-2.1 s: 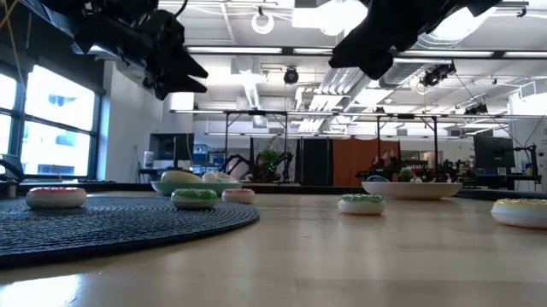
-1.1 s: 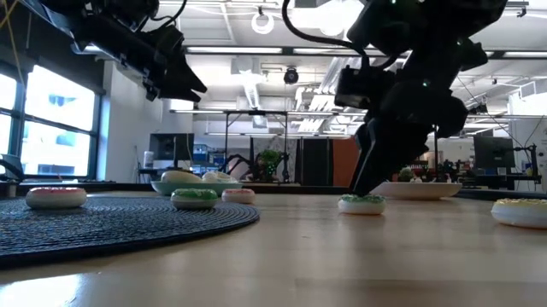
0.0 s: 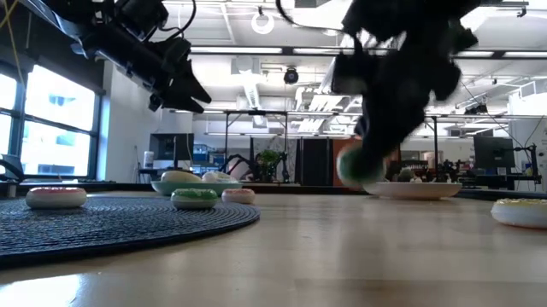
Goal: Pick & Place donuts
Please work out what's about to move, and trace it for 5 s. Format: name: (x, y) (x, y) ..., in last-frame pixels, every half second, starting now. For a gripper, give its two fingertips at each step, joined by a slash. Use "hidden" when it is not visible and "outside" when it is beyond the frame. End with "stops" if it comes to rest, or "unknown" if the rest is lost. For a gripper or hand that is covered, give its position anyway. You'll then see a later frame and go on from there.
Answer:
green sprinkled donut: (360, 166) (395, 140) (405, 153) (408, 175) hidden hidden hidden hidden hidden hidden hidden
robot's left gripper: (204, 111)/(211, 102) (214, 98)/(219, 85) (213, 98)/(218, 85) (213, 98)/(218, 85) (214, 96)/(218, 82) (214, 96)/(218, 82) (224, 69)/(220, 54) (230, 47)/(223, 29) (231, 58)/(221, 40) stops
robot's right gripper: (359, 175)/(358, 177) (394, 130)/(395, 130) (404, 173)/(405, 173) (398, 181)/(402, 182) (375, 172)/(385, 176) (376, 165)/(384, 168) (391, 98)/(391, 105) (431, 73)/(423, 85) (519, 140)/(504, 147) outside/(534, 200) (544, 222)/(529, 221)

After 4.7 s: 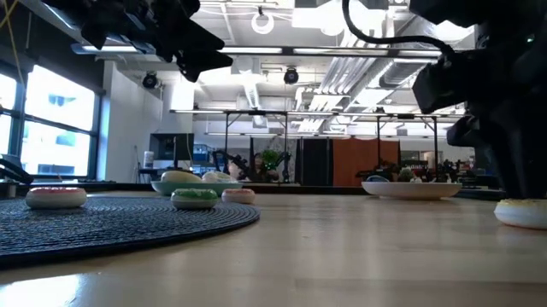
yellow sprinkled donut: (527, 213) (521, 204) (420, 130) (419, 162) (419, 182) hidden hidden hidden hidden hidden hidden
robot's left gripper: (232, 60)/(223, 44) (232, 60)/(223, 44) (234, 56)/(226, 39) (234, 57)/(227, 41) (234, 58)/(228, 42) (234, 59)/(228, 43) (223, 142)/(225, 133) (223, 189)/(229, 185) (233, 186)/(237, 184) (243, 178)/(247, 176) (235, 204)/(239, 206)
robot's right gripper: (538, 199)/(521, 202) (527, 209)/(522, 209) (423, 131)/(423, 131) (418, 173)/(419, 172) (421, 189)/(424, 187) (423, 177)/(430, 172) (379, 132)/(386, 133) (330, 113)/(331, 119) (310, 130)/(311, 133) (282, 167)/(283, 165) (280, 165)/(282, 164)

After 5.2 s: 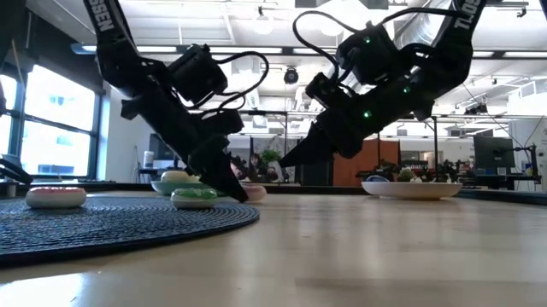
pink frosted donut: (250, 194) (279, 171) (279, 171) (283, 168) (296, 187) (377, 141) (407, 163) (413, 180) hidden hidden hidden
robot's left gripper: (241, 201)/(243, 201) (271, 176)/(272, 174) (270, 176)/(272, 175) (276, 171)/(277, 169) (271, 176)/(275, 170) (270, 177)/(274, 171) (271, 176)/(275, 170) (271, 176)/(275, 170) (264, 157)/(264, 150) (191, 85)/(183, 61) (125, 121)/(103, 100)
robot's right gripper: (280, 165)/(282, 164) (282, 168)/(281, 165) (284, 172)/(283, 168) (284, 172)/(284, 170) (299, 190)/(300, 189) (374, 128)/(375, 127) (407, 169)/(409, 168) (414, 176)/(418, 174) (391, 156)/(398, 155) (338, 90)/(336, 99) (271, 117)/(272, 125)

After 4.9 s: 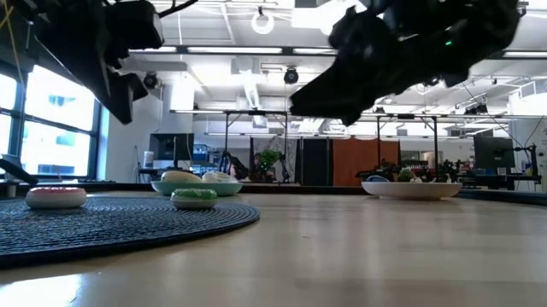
green frosted donut: (194, 199) (194, 199) (197, 199) (310, 153) (385, 139) (397, 159) hidden hidden hidden hidden hidden
red frosted donut: (56, 198) (56, 198) (59, 198) (65, 198) (69, 198) (69, 198) (69, 198) (69, 198) (75, 198) (115, 163) (177, 109)
round dark blue placemat: (90, 226) (90, 226) (93, 227) (99, 227) (103, 228) (103, 228) (103, 228) (103, 228) (107, 229) (118, 233) (125, 236)
robot's left gripper: (126, 117)/(103, 92) (129, 116)/(108, 94) (130, 116)/(109, 94) (134, 114)/(113, 92) (140, 114)/(122, 94) (153, 104)/(135, 82) (154, 102)/(136, 78) (105, 122)/(79, 97) (69, 202)/(53, 200) (108, 167)/(105, 164) (174, 104)/(173, 103)
robot's right gripper: (291, 102)/(290, 112) (200, 172)/(208, 174) (200, 203)/(204, 203) (301, 121)/(301, 121) (399, 148)/(400, 148) (393, 164)/(396, 164) (385, 167)/(393, 167) (349, 157)/(356, 161) (324, 115)/(326, 123) (303, 80)/(298, 80) (231, 96)/(229, 94)

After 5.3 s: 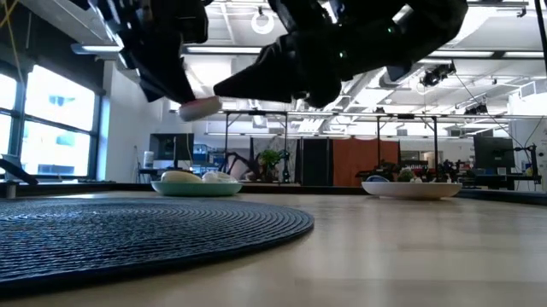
red frosted donut: (200, 108) (202, 106) (205, 88) (209, 77) (215, 78) (272, 125) (380, 107) (425, 132) (419, 159) (418, 175) (415, 181)
robot's left gripper: (192, 105)/(192, 103) (193, 98)/(193, 96) (198, 86)/(198, 82) (208, 75)/(208, 71) (212, 78)/(212, 73) (219, 98)/(222, 75) (220, 99)/(222, 76) stops
robot's right gripper: (216, 90)/(216, 88) (223, 104)/(220, 93) (224, 100)/(219, 83) (216, 79)/(213, 62) (217, 79)/(216, 77) (267, 125)/(267, 124) (378, 110)/(379, 109) (426, 134)/(426, 133) (422, 158)/(422, 158) (418, 175)/(420, 173) (417, 179)/(421, 173)

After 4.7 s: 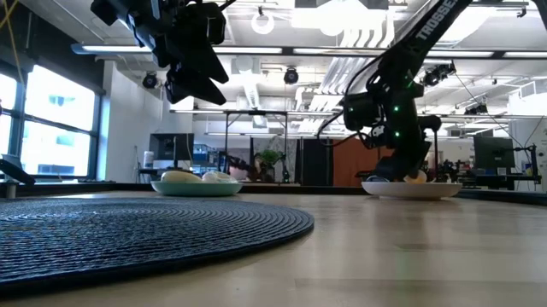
red frosted donut: (415, 179) (415, 182) (413, 182) (411, 182) (408, 182) (400, 181) hidden hidden hidden hidden hidden
robot's left gripper: (223, 100)/(225, 80) (223, 100)/(225, 79) (223, 100)/(225, 79) (223, 100)/(225, 79) (223, 100)/(225, 79) (223, 100)/(225, 79) (223, 62)/(221, 40) (172, 25)/(166, 5) (134, 6)/outside (125, 27)/(105, 7) (126, 43)/(102, 23)
robot's right gripper: (416, 177)/(418, 173) (418, 181)/(422, 174) (411, 171)/(415, 164) (408, 167)/(414, 161) (400, 189)/(405, 183) (387, 158)/(392, 154) (379, 79)/(384, 80) (402, 21)/(402, 29) outside/(404, 2) (449, 4)/(435, 16) (449, 34)/(435, 44)

